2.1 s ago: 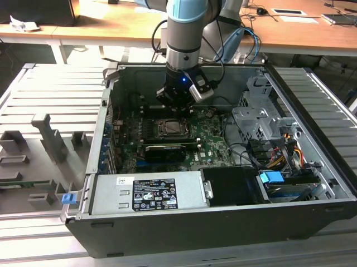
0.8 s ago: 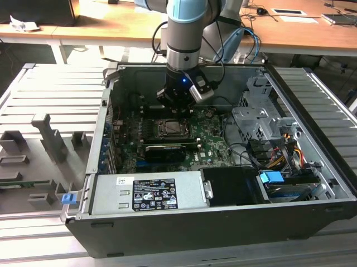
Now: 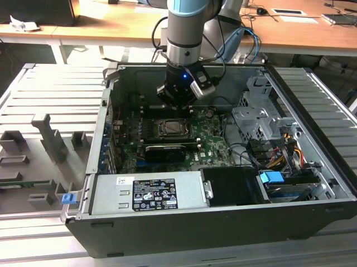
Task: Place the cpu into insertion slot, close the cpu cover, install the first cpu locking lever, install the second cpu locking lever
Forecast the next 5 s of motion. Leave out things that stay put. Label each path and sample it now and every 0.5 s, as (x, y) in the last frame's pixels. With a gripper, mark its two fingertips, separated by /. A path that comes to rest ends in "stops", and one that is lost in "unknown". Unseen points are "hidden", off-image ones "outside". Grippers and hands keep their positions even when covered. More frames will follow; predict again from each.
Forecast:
gripper: (178, 116)/(178, 116) (178, 116)/(178, 116) (178, 117)/(178, 117) (178, 118)/(178, 118) (179, 110)/(179, 110) (180, 116)/(180, 116) (181, 125)/(180, 125) (179, 128)/(179, 128) stops

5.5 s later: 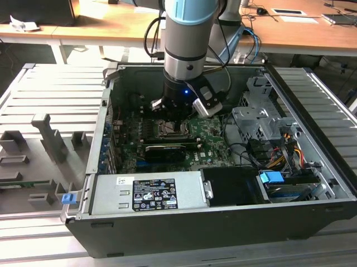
second metal CPU locking lever: (173, 131) (173, 131) (173, 132) (173, 133) (172, 133) (172, 134) (172, 135) (171, 136) stops
gripper: (176, 131)/(176, 131) (170, 131)/(170, 131) (167, 132)/(167, 132) (166, 133)/(166, 133) (165, 133)/(165, 133) (164, 134)/(163, 134) (161, 134)/(161, 134) (160, 137)/(160, 137) stops

